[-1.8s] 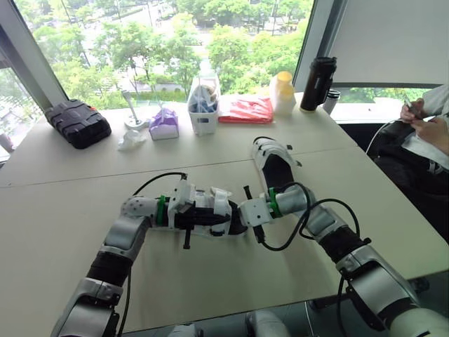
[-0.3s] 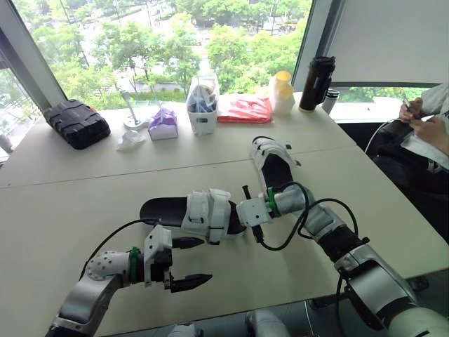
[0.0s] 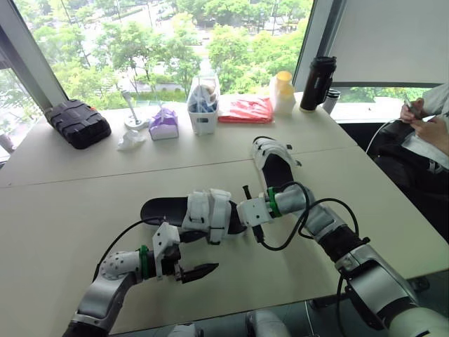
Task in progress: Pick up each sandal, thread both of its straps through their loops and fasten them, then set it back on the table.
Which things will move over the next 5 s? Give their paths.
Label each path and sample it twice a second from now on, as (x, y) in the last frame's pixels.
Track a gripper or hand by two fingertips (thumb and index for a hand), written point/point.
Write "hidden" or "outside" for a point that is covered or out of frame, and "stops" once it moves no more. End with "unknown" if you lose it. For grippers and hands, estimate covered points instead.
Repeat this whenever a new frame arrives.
left gripper: (208, 233)/(219, 265) (217, 244)/(223, 261) (225, 254)/(227, 258) (211, 281)/(212, 284) (211, 240)/(213, 243) (209, 208)/(210, 212) (216, 197)/(221, 203) (223, 185)/(232, 194) (228, 147)/(230, 150) (211, 175)/(220, 191) (218, 177)/(222, 192)

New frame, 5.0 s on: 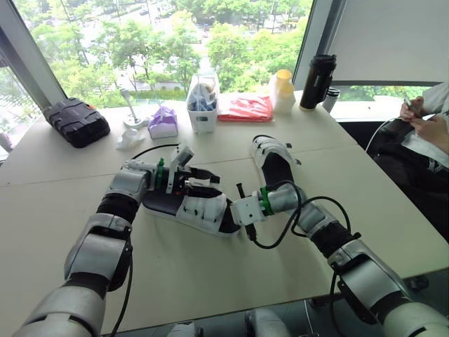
white sandal with black footbed: (192, 209) (191, 209) (192, 208) (193, 207) (193, 207) (193, 207) (193, 208) (195, 208) (200, 207) (200, 207) (197, 200)
left gripper: (217, 177)/(222, 192) (220, 178)/(221, 184) (225, 173)/(225, 176) (225, 174)/(225, 177) (221, 169)/(224, 176) (216, 160)/(222, 172) (211, 150)/(221, 168) (189, 147)/(194, 173) (194, 173)/(186, 202) (214, 185)/(201, 207) (214, 185)/(206, 195)
right gripper: (226, 215)/(227, 218) (225, 215)/(226, 218) (227, 213)/(227, 216) (228, 213)/(229, 216) (229, 213)/(229, 216) (229, 213)/(229, 216) (229, 213)/(229, 216) (231, 209)/(232, 212) (239, 196)/(239, 199) (246, 196)/(246, 199) (246, 197)/(247, 200)
hand on the left: (412, 100)/(405, 104) (410, 100)/(403, 103) (410, 100)/(403, 103) (412, 100)/(405, 104) (413, 100)/(406, 104) (413, 100)/(406, 104) (413, 100)/(406, 104) (417, 101)/(410, 104) (428, 103)/(422, 107) stops
hand on the right: (413, 119)/(410, 123) (412, 118)/(409, 122) (412, 117)/(409, 121) (414, 118)/(411, 122) (415, 119)/(412, 123) (415, 119)/(412, 123) (415, 119)/(412, 123) (419, 119)/(416, 123) (429, 123)/(426, 127) stops

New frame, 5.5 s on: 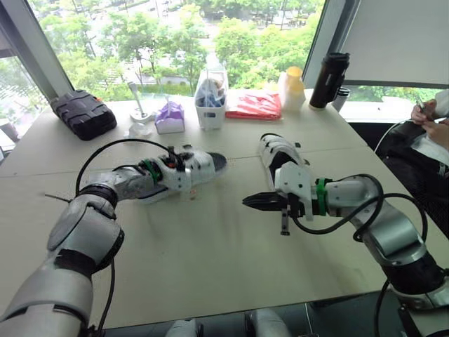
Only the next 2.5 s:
white sandal with black footbed: (182, 175) (162, 163) (150, 169) (144, 175) stops
left gripper: (199, 159)/(199, 168) (167, 139)/(170, 146) (153, 142)/(159, 149) (142, 144)/(157, 155) (126, 148)/(157, 167) (122, 165)/(152, 185)
right gripper: (242, 200)/(243, 203) (233, 200)/(233, 203) (230, 199)/(230, 202) (228, 199)/(229, 201) (226, 200)/(227, 203) (225, 201)/(226, 204)
hand on the left: (423, 103)/(417, 106) (422, 104)/(415, 107) (417, 102)/(410, 105) (414, 101)/(407, 104) (416, 102)/(409, 106) (418, 103)/(411, 106)
hand on the right: (425, 122)/(422, 126) (424, 123)/(420, 127) (419, 120)/(415, 125) (416, 119)/(412, 123) (418, 120)/(414, 124) (420, 121)/(416, 125)

